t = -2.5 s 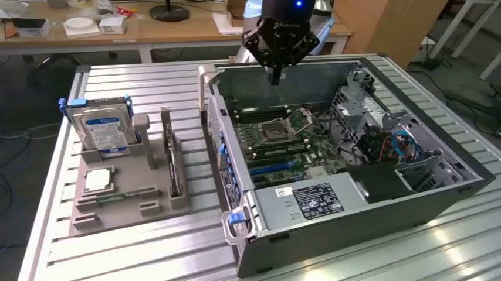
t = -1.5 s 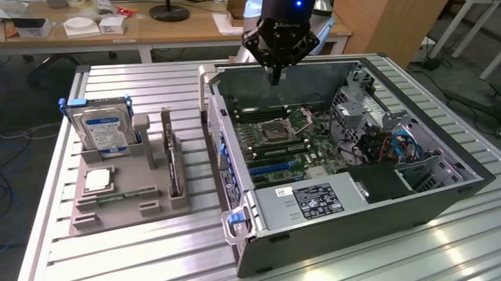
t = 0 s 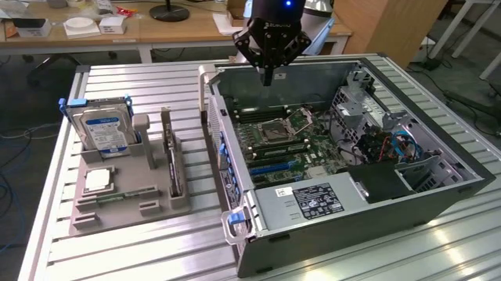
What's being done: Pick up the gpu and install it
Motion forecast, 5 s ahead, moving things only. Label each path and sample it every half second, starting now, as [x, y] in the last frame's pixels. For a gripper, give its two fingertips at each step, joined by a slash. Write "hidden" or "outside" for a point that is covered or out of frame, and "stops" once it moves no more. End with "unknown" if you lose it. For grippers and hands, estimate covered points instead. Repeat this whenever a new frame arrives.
gripper: [264, 84]/[264, 84] [261, 84]/[261, 84] [257, 84]/[257, 84] [254, 85]/[254, 85] [251, 85]/[251, 85] [248, 85]/[247, 85] [244, 86]/[244, 86] [241, 86]/[240, 86] [237, 86]/[237, 86] [233, 87]/[233, 87] [230, 87]/[229, 87]

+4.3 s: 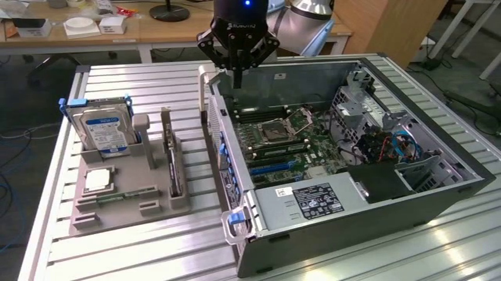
gripper: [235, 87]/[235, 87] [231, 87]/[231, 87] [228, 88]/[227, 88] [225, 88]/[224, 88] [221, 88]/[221, 88] [217, 89]/[217, 89] [213, 90]/[213, 90] [209, 90]/[209, 90] [205, 91]/[205, 91] [201, 91]/[201, 91] [197, 92]/[196, 92]

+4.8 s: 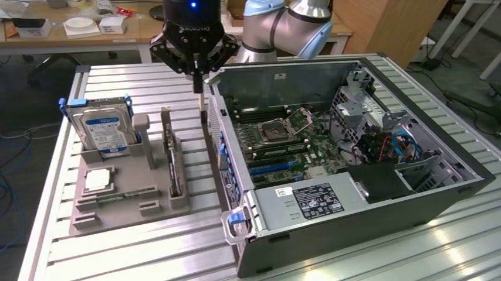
gripper: [198, 92]/[198, 92] [194, 92]/[194, 92] [190, 93]/[190, 93] [187, 93]/[187, 93] [183, 94]/[183, 94] [180, 95]/[179, 95] [176, 95]/[176, 95] [173, 96]/[173, 96] [169, 96]/[169, 96] [165, 97]/[165, 97] [163, 97]/[163, 97]

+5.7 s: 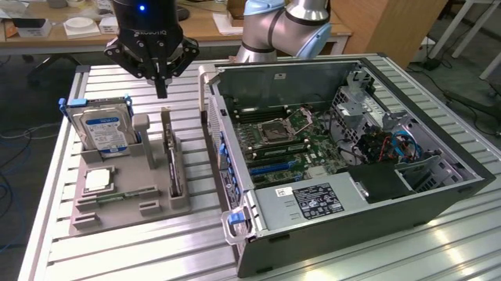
gripper: [163, 97]/[163, 97] [163, 97]/[163, 97] [166, 97]/[160, 98] [173, 96]/[153, 98] [177, 95]/[149, 97] [178, 96]/[147, 99] [178, 100]/[148, 104] [179, 105]/[149, 109] [179, 110]/[150, 113] [180, 114]/[151, 117] [180, 118]/[152, 121]

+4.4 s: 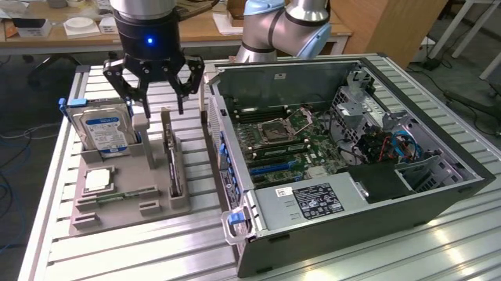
gripper: [180, 113]/[151, 117] [180, 117]/[152, 120] [181, 120]/[153, 124] [181, 124]/[154, 128] [182, 128]/[155, 131] [182, 131]/[155, 135] [183, 133]/[156, 137] [183, 135]/[156, 139] [183, 138]/[157, 143] [184, 143]/[158, 147] [184, 146]/[158, 151]

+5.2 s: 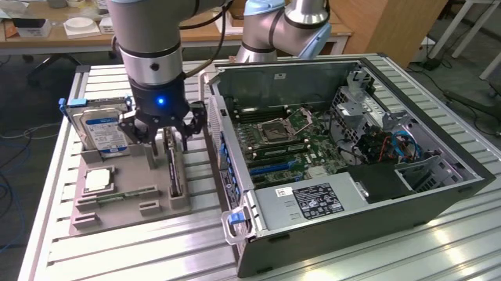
gripper: [184, 147]/[159, 152] [185, 150]/[159, 155] [185, 153]/[160, 158] [185, 156]/[161, 161] [186, 159]/[161, 163] [186, 161]/[162, 166] stops

